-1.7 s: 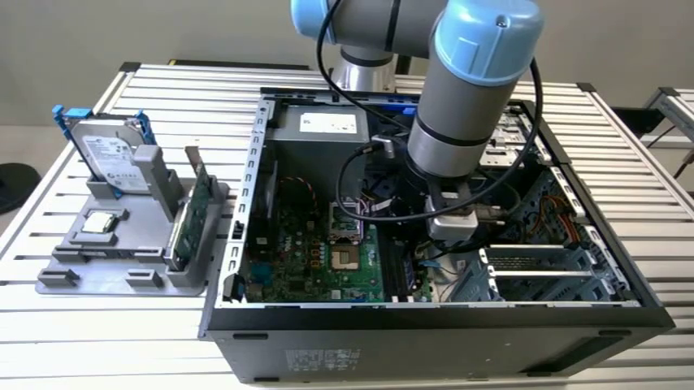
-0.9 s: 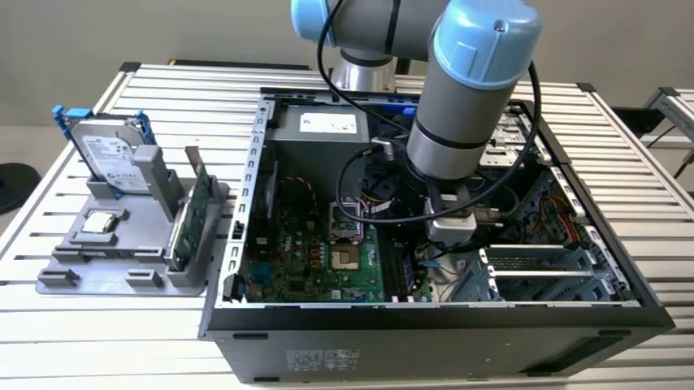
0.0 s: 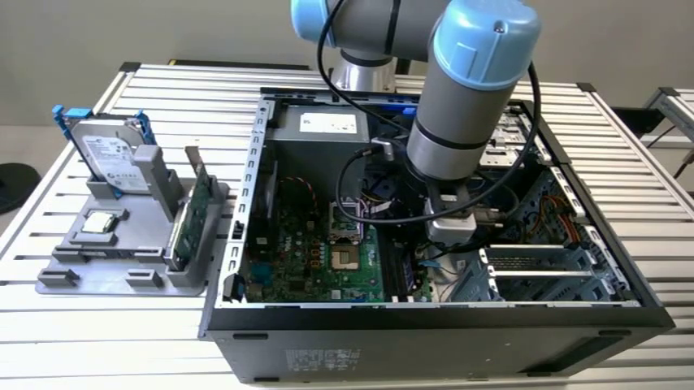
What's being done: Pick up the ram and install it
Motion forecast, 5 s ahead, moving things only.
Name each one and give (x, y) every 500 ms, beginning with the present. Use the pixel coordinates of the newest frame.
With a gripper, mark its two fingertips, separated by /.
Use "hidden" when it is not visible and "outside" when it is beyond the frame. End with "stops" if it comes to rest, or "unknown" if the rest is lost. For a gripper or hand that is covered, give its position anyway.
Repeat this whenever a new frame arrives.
gripper: (405, 254)/(405, 254) (377, 247)/(436, 250) (377, 247)/(437, 250) (379, 243)/(439, 245) (381, 234)/(443, 237) (382, 228)/(446, 231) (382, 228)/(446, 231) (412, 235)/(412, 235) stops

